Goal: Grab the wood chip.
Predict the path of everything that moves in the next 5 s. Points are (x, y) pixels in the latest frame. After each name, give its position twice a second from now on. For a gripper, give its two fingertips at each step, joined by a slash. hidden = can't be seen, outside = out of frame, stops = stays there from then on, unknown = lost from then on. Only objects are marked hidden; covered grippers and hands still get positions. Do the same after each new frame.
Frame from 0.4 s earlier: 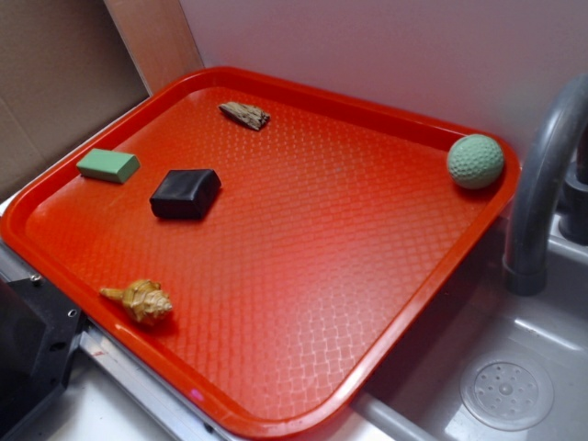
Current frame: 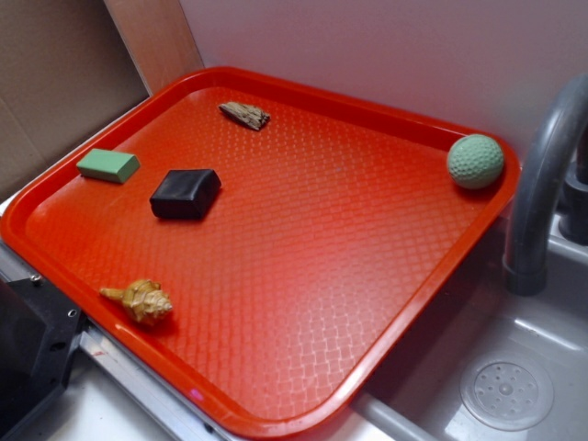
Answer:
brown wood chip: (244, 115) (244, 115) (244, 115) (244, 115) (244, 115) (247, 110) (248, 107) (249, 106) (230, 120) (208, 141) (206, 145)
robot's right gripper: outside (97, 64)/(162, 50) (129, 65)/(193, 40) (131, 65)/(195, 40) (201, 99)/(256, 73) (209, 111)/(261, 89) (211, 108)/(263, 88) (216, 111)/(266, 94) (220, 121)/(244, 113) (196, 135)/(211, 131) (178, 123)/(193, 118)

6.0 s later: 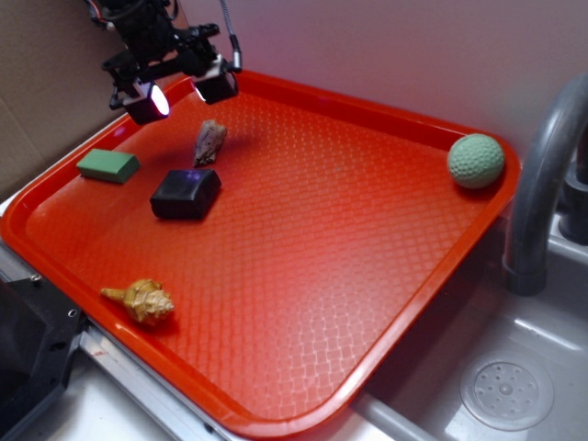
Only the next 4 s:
brown wood chip: (210, 142) (207, 144) (204, 145) (204, 144) (205, 143) (214, 138) (218, 137) (219, 136) (190, 92)
robot's right gripper: (167, 106)/(219, 89) (173, 118)/(228, 104) (164, 147)/(219, 136) (164, 147)/(219, 137) (190, 146)/(245, 138) (205, 141)/(254, 133) (216, 138)/(246, 133) (216, 138)/(247, 133) (189, 114)/(223, 107)

